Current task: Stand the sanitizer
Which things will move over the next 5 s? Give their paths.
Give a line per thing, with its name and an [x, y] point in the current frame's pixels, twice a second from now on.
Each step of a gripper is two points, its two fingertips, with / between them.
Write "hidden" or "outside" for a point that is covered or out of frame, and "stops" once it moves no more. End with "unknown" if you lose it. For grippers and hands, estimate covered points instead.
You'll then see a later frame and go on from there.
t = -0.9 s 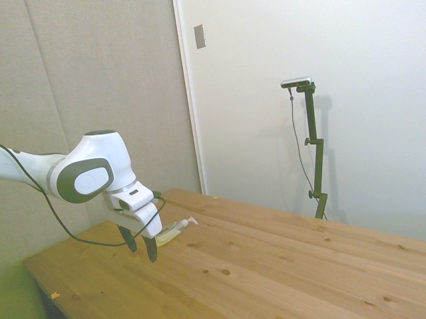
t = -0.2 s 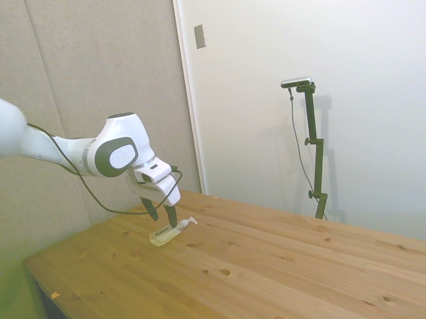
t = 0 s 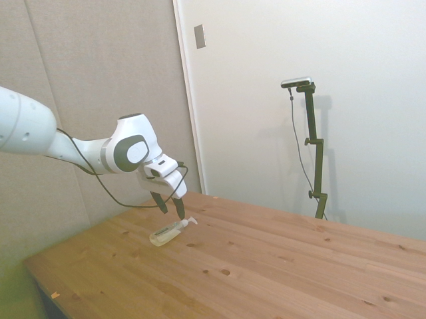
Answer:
clear sanitizer pump bottle: [170, 232] [170, 232] [170, 232] [171, 233] [172, 234] [177, 233] [195, 222] [218, 214] [229, 212] [228, 208] [227, 201]
gripper: [183, 216]/[168, 210] [192, 214]/[179, 209] [195, 223]/[182, 218] [195, 226]/[182, 221] [194, 226]/[185, 223] [193, 227]/[190, 225] [208, 209]/[206, 208] [238, 195]/[236, 194] [240, 193]/[239, 193] [234, 187]/[233, 187] [231, 184]/[230, 183]

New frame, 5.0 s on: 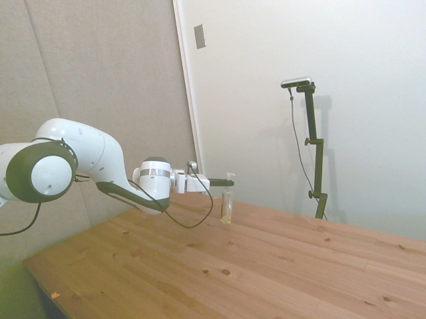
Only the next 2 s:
gripper: [231, 184]/[230, 183] [229, 184]/[228, 183] [228, 184]/[227, 183] [227, 181]/[225, 180] [227, 181]/[223, 178]

